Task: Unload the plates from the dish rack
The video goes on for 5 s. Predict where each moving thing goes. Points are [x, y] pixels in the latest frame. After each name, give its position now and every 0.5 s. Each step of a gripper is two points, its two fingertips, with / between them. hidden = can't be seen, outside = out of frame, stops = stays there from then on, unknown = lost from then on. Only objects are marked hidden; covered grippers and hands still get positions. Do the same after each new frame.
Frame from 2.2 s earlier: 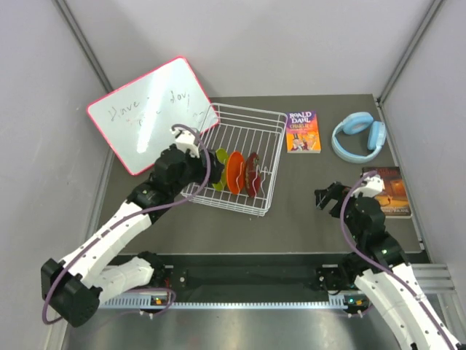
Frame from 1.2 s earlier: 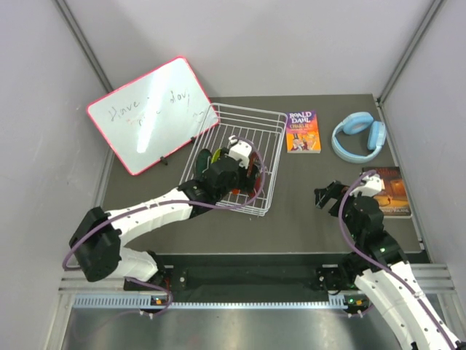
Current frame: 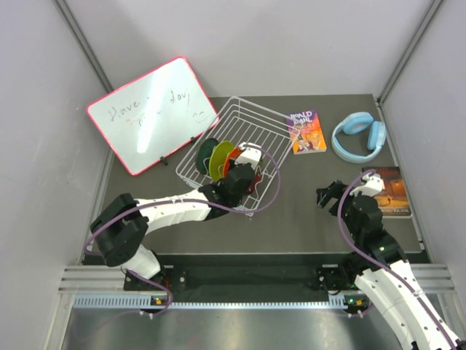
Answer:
red floral plate: [249, 173] [246, 167] [252, 165] [264, 176] [273, 188] [288, 186] [317, 185] [321, 193] [318, 192] stops
robot's left gripper: [240, 165]/[241, 165] [236, 157]/[237, 157] [227, 144]/[227, 144] [248, 171]/[249, 171] [260, 179]/[260, 179] [252, 176]/[271, 183] [233, 159]/[259, 168] [222, 159]/[249, 166] [210, 160]/[236, 165] [216, 164]/[240, 169] [217, 164]/[239, 168]
robot's right gripper: [318, 189]/[340, 196] [318, 190]/[340, 196] [306, 191]/[325, 193] [291, 192]/[306, 192] [287, 192]/[291, 192] [294, 191]/[294, 191] [336, 193]/[336, 193] [335, 201]/[336, 202] [334, 198]/[334, 199] [329, 204]/[333, 208] [328, 197]/[336, 204]

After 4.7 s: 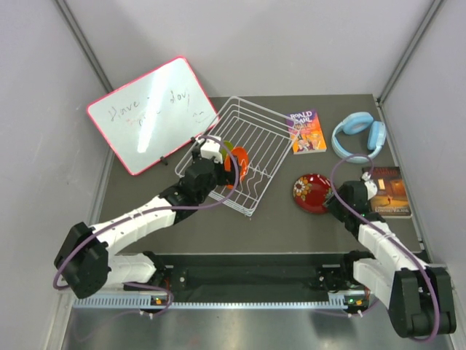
orange plate: [236, 168] [236, 168] [236, 168] [234, 155] [241, 159] [268, 187] [276, 192] [275, 192] [285, 189] [315, 185] [326, 187]
robot's left gripper: [215, 162]/[239, 167] [223, 166]/[237, 169] [225, 167]/[225, 167] [217, 156]/[218, 156] [227, 160]/[228, 160] [254, 186]/[255, 186] [259, 188]/[259, 188] [261, 190]/[262, 190] [250, 185]/[269, 193] [217, 160]/[244, 165] [203, 160]/[229, 162]
robot's right gripper: [326, 201]/[333, 207] [331, 196]/[339, 203] [330, 198]/[338, 203] [326, 198]/[338, 205] [305, 193]/[317, 196] [287, 195]/[297, 196] [295, 194]/[306, 196] [288, 194]/[297, 194] [302, 192]/[302, 192] [334, 193]/[334, 193] [336, 195]/[336, 196]

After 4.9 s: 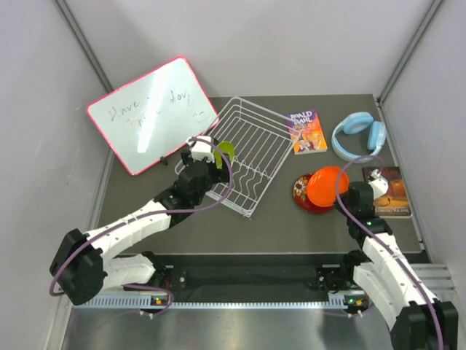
orange plate: [328, 187] [314, 187] stops
lime green plate: [221, 160] [221, 160] [221, 160] [223, 160] [223, 157] [218, 147] [224, 154] [245, 170] [257, 181] [267, 187] [289, 185]
robot's left gripper: [203, 160]/[229, 162] [202, 158]/[227, 160] [203, 160]/[228, 161] [211, 164]/[224, 165] [211, 161]/[212, 161] [203, 150]/[204, 150] [208, 159]/[208, 159] [231, 174]/[232, 174] [242, 182]/[242, 182] [251, 186]/[251, 186] [250, 184]/[259, 187]
robot's right gripper: [339, 196]/[339, 197] [323, 194]/[328, 198] [326, 192]/[340, 201] [330, 190]/[345, 199] [328, 191]/[342, 200] [327, 191]/[342, 200] [312, 189]/[326, 192] [290, 193]/[303, 193] [267, 199]/[280, 197] [274, 190]/[286, 188] [284, 189]/[284, 189]

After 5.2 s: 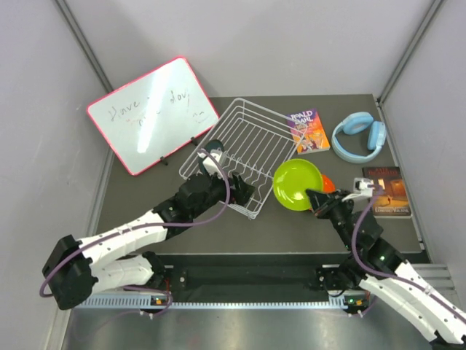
lime green plate: [298, 184] [328, 184] [329, 181] [313, 184] [314, 188] stops
dark teal plate: [211, 157] [211, 157] [211, 157] [211, 157] [211, 157] [211, 157] [212, 158] [216, 159] [211, 153] [209, 146] [246, 171]
robot's left gripper: [235, 180]/[255, 186] [203, 159]/[229, 162] [195, 155]/[220, 155] [193, 155]/[217, 155] [195, 156]/[218, 156] [197, 155]/[219, 155] [202, 156]/[216, 156] [206, 157]/[207, 157] [201, 156]/[203, 156] [190, 144]/[193, 144] [234, 169]/[236, 170]
robot's right gripper: [308, 189]/[309, 189] [335, 197]/[336, 197] [337, 185]/[338, 185] [320, 186]/[323, 188] [316, 188]/[332, 197] [325, 184]/[345, 195] [325, 185]/[345, 195] [323, 188]/[343, 198] [323, 187]/[343, 197] [322, 188]/[342, 197] [306, 188]/[322, 191]

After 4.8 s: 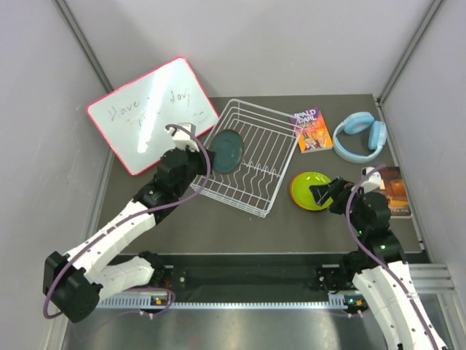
dark teal plate: [226, 152] [269, 192] [284, 191] [296, 187] [309, 184] [316, 186] [313, 188] stops
robot's left gripper: [212, 152]/[215, 152] [255, 188]/[257, 188] [270, 188]/[273, 189] [271, 176]/[274, 177] [240, 166]/[264, 175] [202, 172]/[229, 178] [192, 179]/[219, 182] [189, 182]/[215, 185] [181, 182]/[207, 184] [165, 174]/[191, 171] [153, 179]/[177, 174]
robot's right gripper: [312, 186]/[330, 191] [300, 189]/[313, 191] [291, 191]/[301, 191] [293, 190]/[293, 190] [318, 192]/[319, 192] [326, 195]/[327, 195] [318, 189]/[327, 193] [321, 191]/[335, 196] [332, 177]/[351, 184] stops

